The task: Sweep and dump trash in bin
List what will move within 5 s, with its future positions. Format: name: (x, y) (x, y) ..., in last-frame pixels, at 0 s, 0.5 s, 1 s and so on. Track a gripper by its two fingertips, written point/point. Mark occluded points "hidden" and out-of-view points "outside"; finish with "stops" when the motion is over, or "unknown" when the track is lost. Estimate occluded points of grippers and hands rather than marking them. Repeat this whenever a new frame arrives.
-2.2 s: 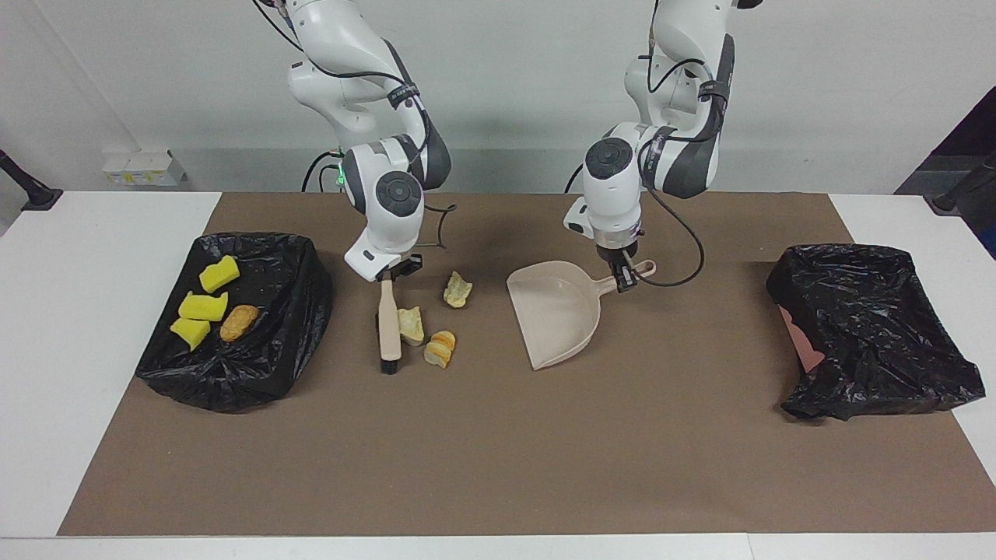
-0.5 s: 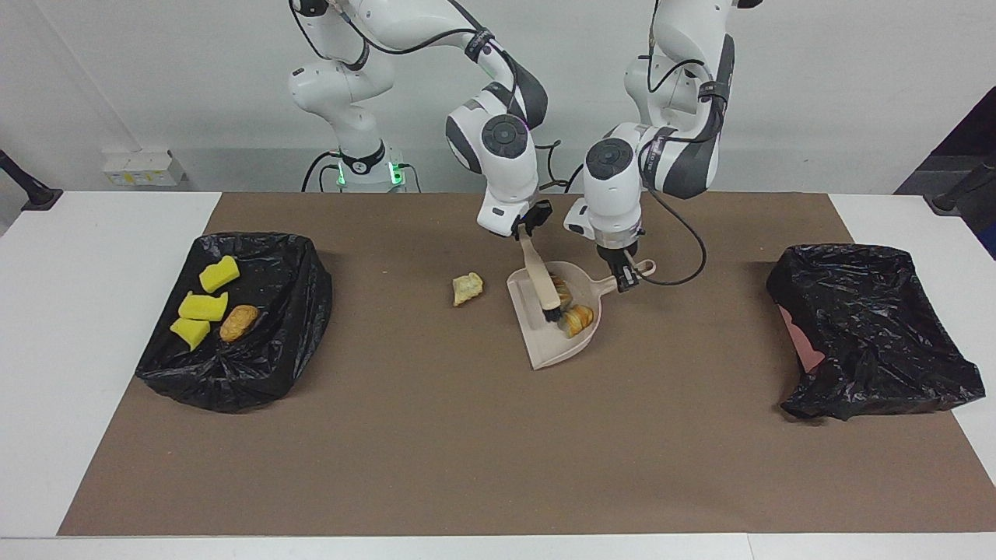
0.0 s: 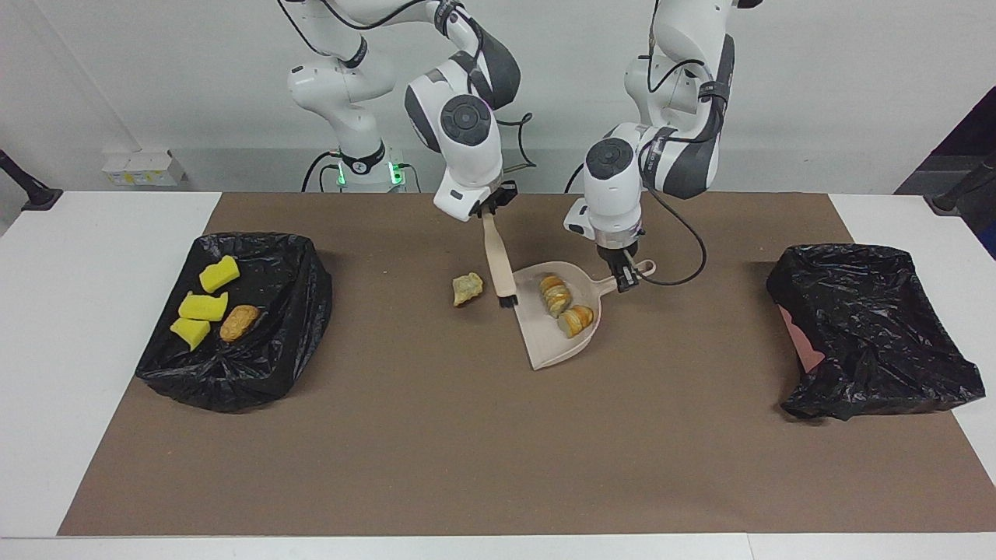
beige hand brush: (496, 258) (443, 257) (411, 243) (418, 266) (483, 280) (521, 279) (520, 267) (495, 247) (500, 242) (523, 242) (545, 247)
beige dustpan: (562, 308) (562, 308) (560, 298) (560, 296) (560, 296) (560, 296) (561, 298) (570, 303) (640, 287) (727, 274) (818, 268)
pale bread chunk: (467, 289) (467, 289) (467, 289) (467, 289) (507, 288) (539, 285) (540, 285) (540, 286) (606, 269) (688, 255) (772, 250)
ridged bread chunk: (556, 292) (556, 292) (554, 284) (554, 282) (554, 282) (561, 282) (565, 284) (574, 289) (640, 274) (722, 261) (807, 255)
orange-crusted bread chunk: (574, 320) (574, 320) (573, 310) (573, 308) (573, 308) (574, 309) (575, 312) (583, 317) (651, 304) (738, 291) (831, 283)
robot's left gripper: (617, 280)/(623, 291) (618, 280)/(623, 290) (616, 272)/(621, 282) (616, 271)/(621, 282) (616, 271)/(621, 282) (617, 272)/(621, 282) (617, 274)/(622, 284) (630, 281)/(634, 292) (697, 276)/(702, 288) (795, 257)/(802, 269) (871, 236)/(883, 246)
robot's right gripper: (480, 215)/(491, 212) (434, 208)/(446, 208) (409, 200)/(420, 201) (416, 227)/(427, 228) (472, 245)/(482, 244) (525, 243)/(535, 241) (515, 231)/(526, 230) (486, 203)/(497, 202) (476, 202)/(487, 201) (517, 205)/(527, 204) (537, 211)/(546, 210)

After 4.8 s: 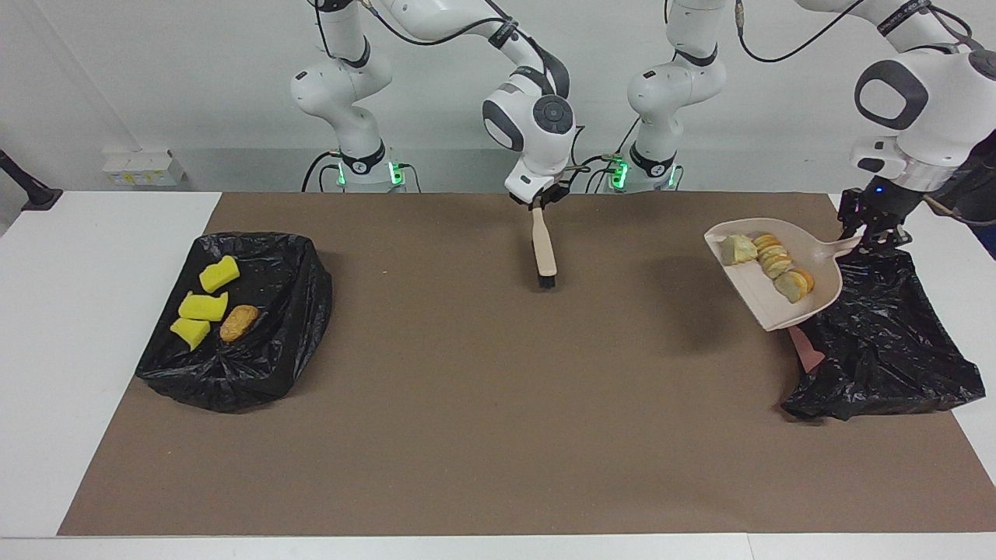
beige dustpan: (781, 269) (860, 268) (920, 271) (942, 269) (956, 275) (959, 271) (957, 265) (886, 292) (784, 325) (683, 354) (616, 376)
pale bread chunk: (739, 250) (809, 250) (855, 263) (832, 277) (812, 278) (811, 280) (811, 280) hidden (811, 280) stops
ridged bread chunk: (773, 257) (845, 254) (904, 257) (914, 258) (886, 281) (848, 299) (848, 299) hidden (848, 299) stops
orange-crusted bread chunk: (794, 285) (874, 280) (939, 282) (954, 283) (917, 306) (861, 328) (861, 328) hidden (861, 328) stops
robot's left gripper: (843, 245)/(853, 256) (917, 233)/(931, 242) outside outside outside outside outside (975, 218)/(991, 229) (828, 260)/(845, 268) (707, 280)/(723, 285) (603, 306)/(618, 306)
robot's right gripper: (531, 208)/(541, 208) (538, 216)/(548, 216) (530, 208)/(563, 207) (494, 204)/(537, 200) (434, 213)/(481, 205) (346, 218)/(399, 211) (268, 219)/(325, 220) (214, 205)/(270, 211) (208, 184)/(263, 190) (216, 182)/(272, 187) (217, 182)/(272, 187)

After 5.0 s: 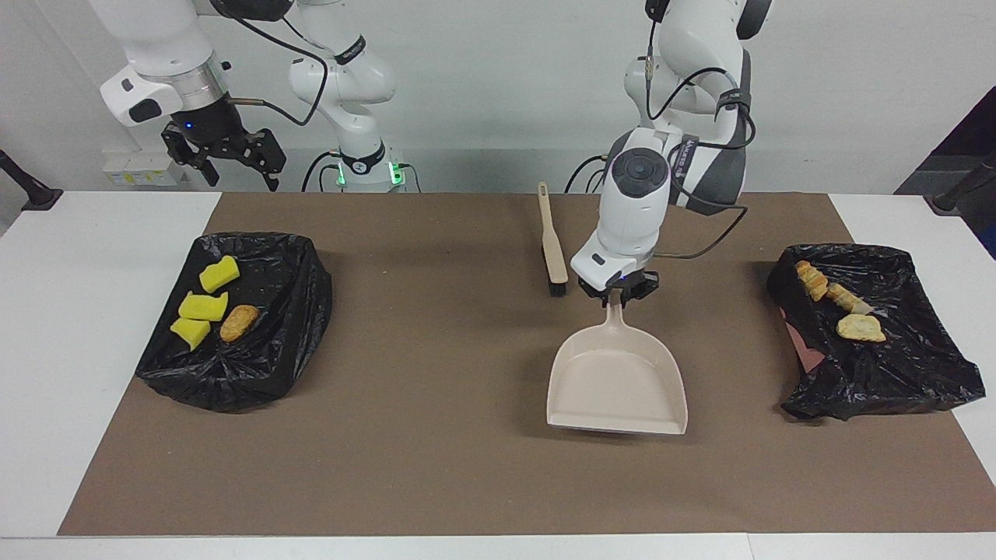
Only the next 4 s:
beige dustpan: (616, 375) (592, 402) (578, 406) stops
robot's left gripper: (604, 305)/(620, 305) (576, 332)/(591, 332) (565, 338)/(579, 338) (556, 336)/(590, 336) (602, 291)/(653, 295) (703, 223)/(760, 230) (731, 206)/(788, 214) (737, 203)/(793, 210) (754, 202)/(810, 207)

